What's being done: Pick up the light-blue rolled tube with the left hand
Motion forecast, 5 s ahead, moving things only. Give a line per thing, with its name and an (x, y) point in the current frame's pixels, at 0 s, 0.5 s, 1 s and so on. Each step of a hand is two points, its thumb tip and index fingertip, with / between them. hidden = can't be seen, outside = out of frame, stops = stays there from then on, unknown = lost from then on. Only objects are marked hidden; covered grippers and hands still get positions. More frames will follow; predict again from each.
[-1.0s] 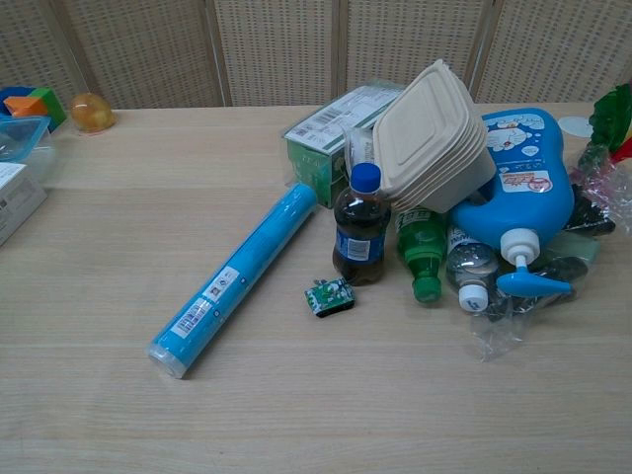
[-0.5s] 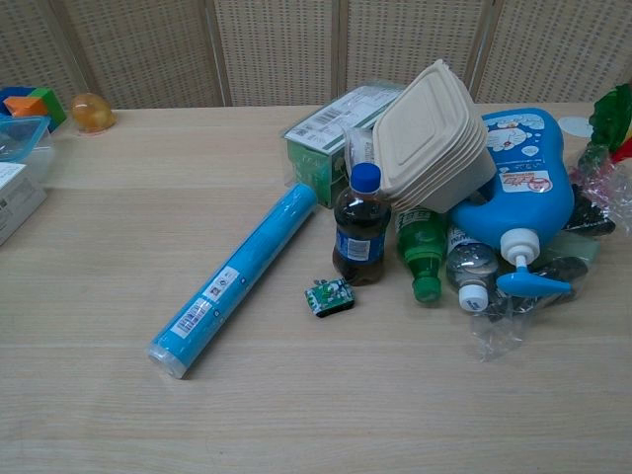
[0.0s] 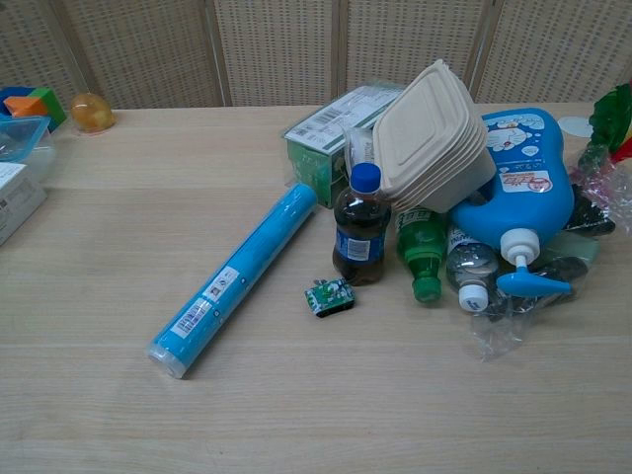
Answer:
light-blue rolled tube: (236, 277) (236, 277) (236, 277) (236, 277) (236, 277) (225, 279) (218, 282) (216, 280) (218, 261) (219, 212) (234, 100)
five-fingered robot hand: outside (41, 180)/(127, 76) (121, 225)/(223, 146) (161, 264)/(264, 201) (191, 282)/(293, 234) (199, 287)/(270, 262) (197, 288)/(253, 269) (199, 288)/(240, 269) (204, 277)/(235, 249) (209, 234)/(233, 205) (219, 123)/(240, 80)

